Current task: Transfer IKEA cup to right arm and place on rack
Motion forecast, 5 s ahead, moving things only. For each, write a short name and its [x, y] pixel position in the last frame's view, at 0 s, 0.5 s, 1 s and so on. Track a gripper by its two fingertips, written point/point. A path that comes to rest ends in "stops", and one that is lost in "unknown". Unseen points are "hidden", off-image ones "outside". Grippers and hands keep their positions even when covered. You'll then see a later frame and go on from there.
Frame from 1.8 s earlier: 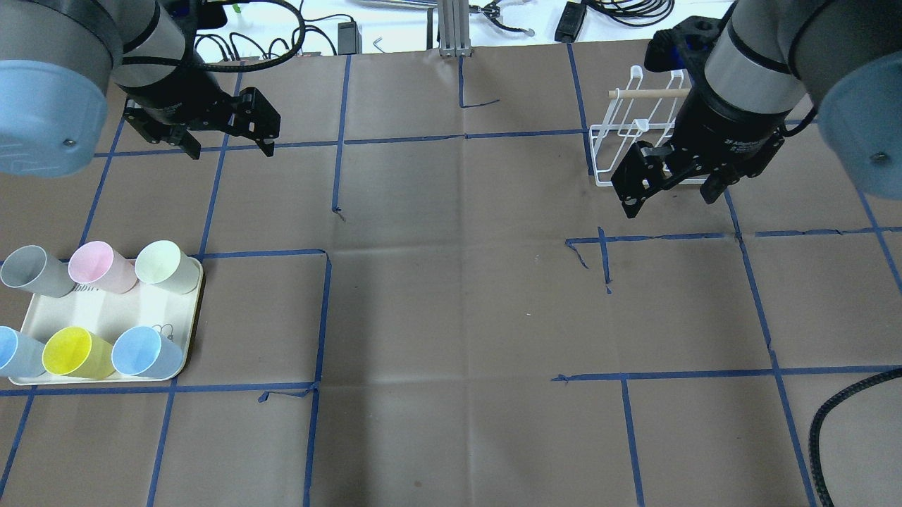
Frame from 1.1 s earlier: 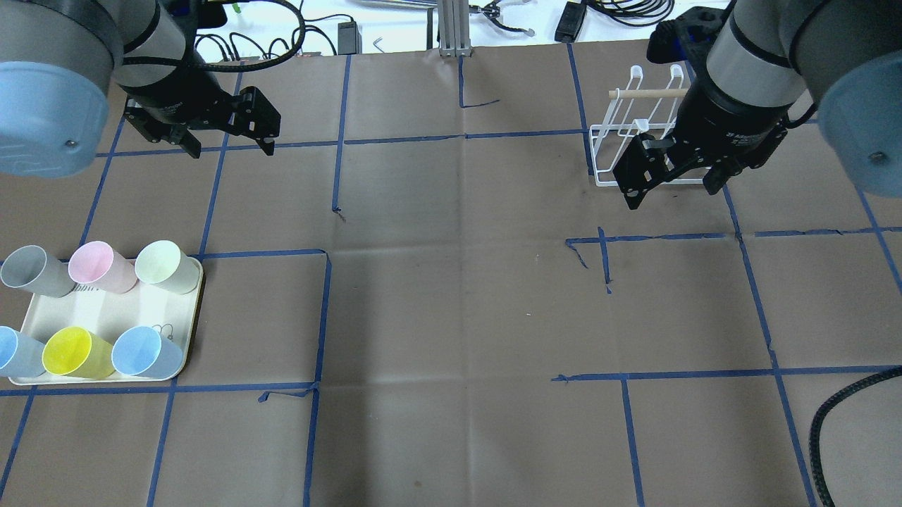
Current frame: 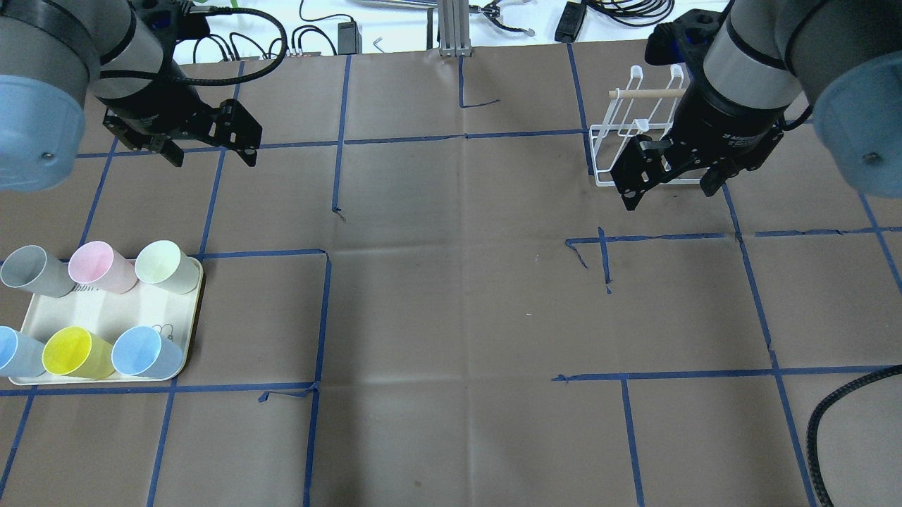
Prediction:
pale white cup: [168, 268] [168, 268] [168, 268] [168, 268] [168, 268] [168, 268] [167, 270] [154, 271] [138, 255] [114, 217] [103, 183]
robot's left gripper: [183, 162]/[250, 162] [115, 199]/[180, 197] [87, 217]/[149, 215] [118, 233]/[174, 231] [147, 254]/[198, 251] [156, 268]/[206, 265] [158, 270]/[203, 268] [161, 277]/[170, 277] [154, 256]/[155, 256] [128, 210]/[130, 210] [109, 189]/[111, 189]
robot's right gripper: [629, 203]/[700, 191] [628, 204]/[699, 192] [628, 204]/[699, 192] [627, 204]/[698, 192] [627, 204]/[698, 192] [627, 205]/[698, 193] [627, 205]/[698, 193] [627, 205]/[698, 193] [628, 204]/[698, 193] [629, 193]/[701, 182] [600, 109]/[670, 121]

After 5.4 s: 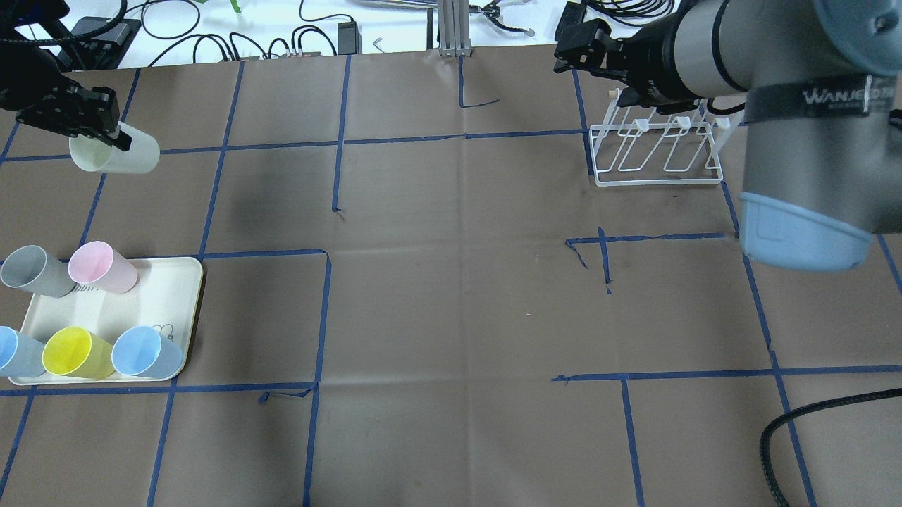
pale white cup: [114, 151] [165, 61] [221, 30] [297, 43] [362, 66] [386, 85] [390, 92] stops
robot's left gripper: [127, 144]/[129, 144] [172, 57]/[173, 56] [226, 35]/[227, 35] [301, 67]/[302, 68] [369, 91]/[370, 92] [392, 117]/[393, 118] stops
robot's right gripper: [560, 65]/[616, 98] [536, 49]/[563, 113] [539, 53]/[544, 125] [488, 76]/[498, 142] [442, 76]/[456, 140] [419, 67]/[435, 129] [413, 65]/[430, 126] [407, 63]/[424, 123] [390, 62]/[409, 122] [387, 62]/[405, 118] [385, 67]/[400, 112]

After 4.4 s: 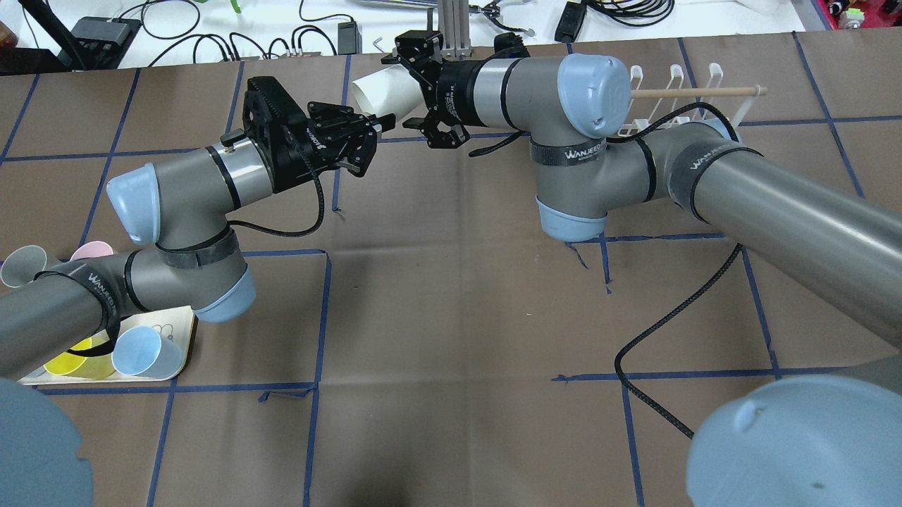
pale white cup: [390, 92] [389, 92] [388, 93] [389, 94] [417, 80] [480, 41] [557, 21] [614, 20] [633, 31] [636, 47] [638, 61]
robot's left gripper: [393, 118]/[394, 119] [393, 117]/[394, 118] [391, 114]/[393, 116] [381, 108]/[400, 126] [350, 91]/[387, 124] [280, 72]/[319, 103] [247, 57]/[290, 77] [218, 41]/[267, 43] [227, 88]/[280, 82] [197, 148]/[259, 136] [170, 188]/[241, 175]
robot's right gripper: [388, 62]/[406, 119] [385, 67]/[400, 111] [385, 68]/[399, 113] [386, 67]/[401, 112] [413, 52]/[426, 97] [475, 10]/[495, 48] outside/[581, 2] outside [622, 16]/[659, 14] [626, 35]/[662, 34] [619, 49]/[662, 49]

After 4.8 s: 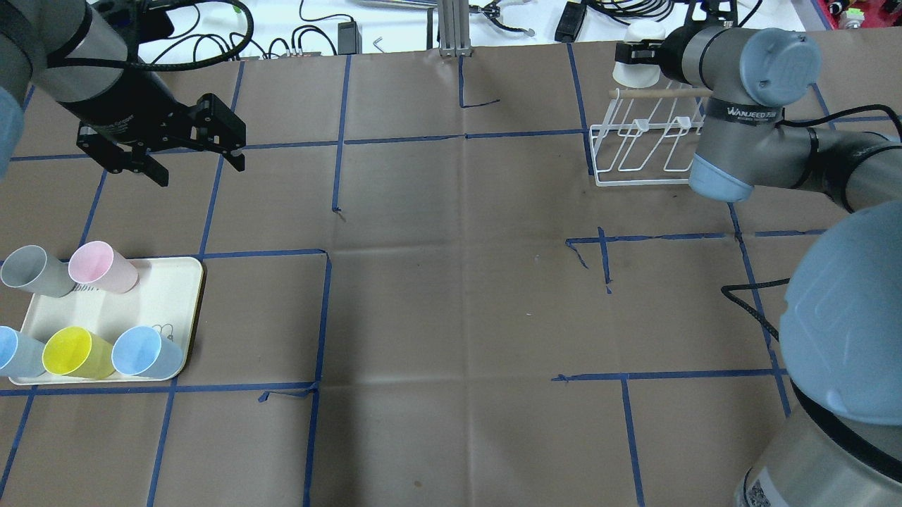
pale white cup: [638, 58] [636, 67] [634, 77] [632, 86] hidden hidden hidden hidden hidden hidden hidden
light blue cup: [147, 353] [147, 353] [147, 353] [147, 353] [147, 353] [147, 353] [147, 353] [147, 353] [147, 360] [123, 350] [110, 298]
robot's left gripper: [172, 180]/[241, 166] [170, 196]/[244, 189] [142, 229]/[216, 226] [69, 300]/[139, 300] [73, 321]/[136, 317] [118, 328]/[173, 325] [130, 347]/[182, 344] [136, 356]/[183, 353] [162, 361]/[169, 361] [144, 356]/[146, 356] [103, 300]/[104, 300]
robot's right gripper: [622, 46]/[660, 45] [618, 41]/[667, 41] [625, 2]/[677, 2] outside/[626, 2] outside/[547, 29] outside/[526, 38] outside/[523, 38] stops

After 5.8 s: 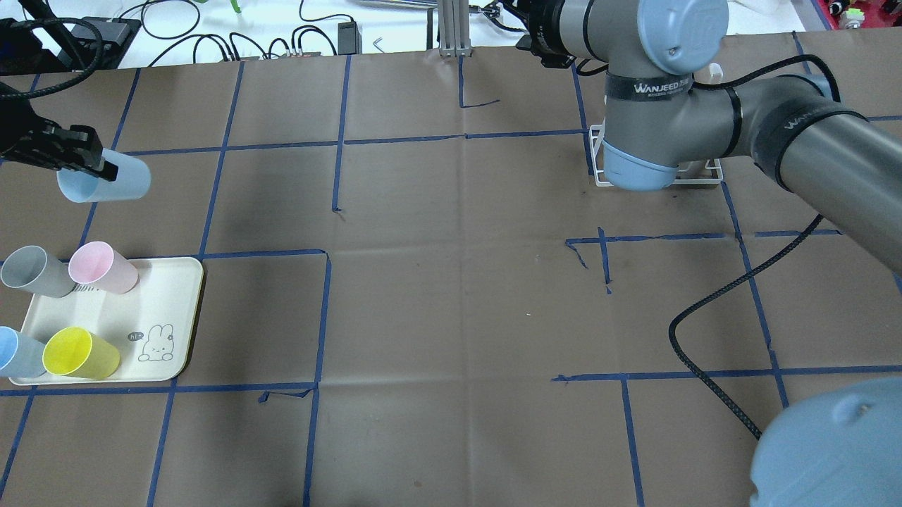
light blue cup: [104, 177] [165, 84] [212, 29] [279, 12] [328, 27] [358, 41] [375, 49] stops
robot's left gripper: [113, 175]/[115, 174] [168, 83]/[169, 83] [211, 29]/[212, 29] [275, 16]/[276, 16] [330, 48]/[331, 49] [367, 69]/[368, 71] [374, 73]/[375, 74] stops
robot's right gripper: outside/[519, 39] outside/[520, 37] outside/[521, 35] outside/[519, 35] outside/[494, 37] outside/[471, 51] [458, 1]/[468, 66] [433, 24]/[447, 86] [411, 35]/[428, 95] [383, 31]/[402, 90] [375, 21]/[394, 81]

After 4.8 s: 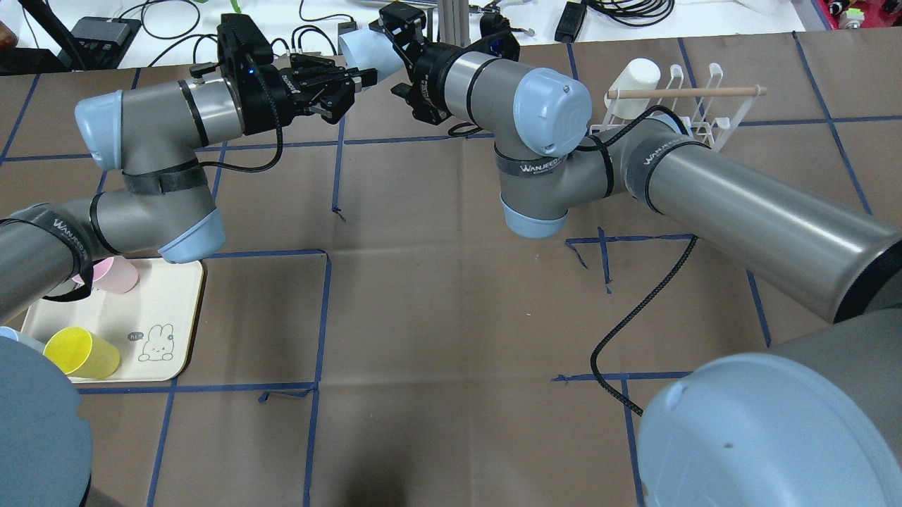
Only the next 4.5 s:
light blue cup: [376, 51] [376, 51] [378, 55] [378, 56] [378, 55] [378, 53] [406, 43] [453, 27] [502, 12] [601, 5]
robot's left gripper: [375, 73]/[376, 75] [376, 73]/[377, 74] [376, 73]/[377, 74] [375, 70]/[376, 71] [368, 62]/[379, 73] [356, 55]/[379, 79] [310, 39]/[342, 68] [275, 16]/[309, 40] outside outside/[261, 1]
robot's right gripper: [377, 25]/[396, 84] [375, 21]/[394, 80] [374, 32]/[389, 76] [373, 34]/[387, 77] [373, 32]/[387, 75] [373, 32]/[387, 75] [396, 18]/[408, 62] outside/[462, 30] outside/[521, 18] outside

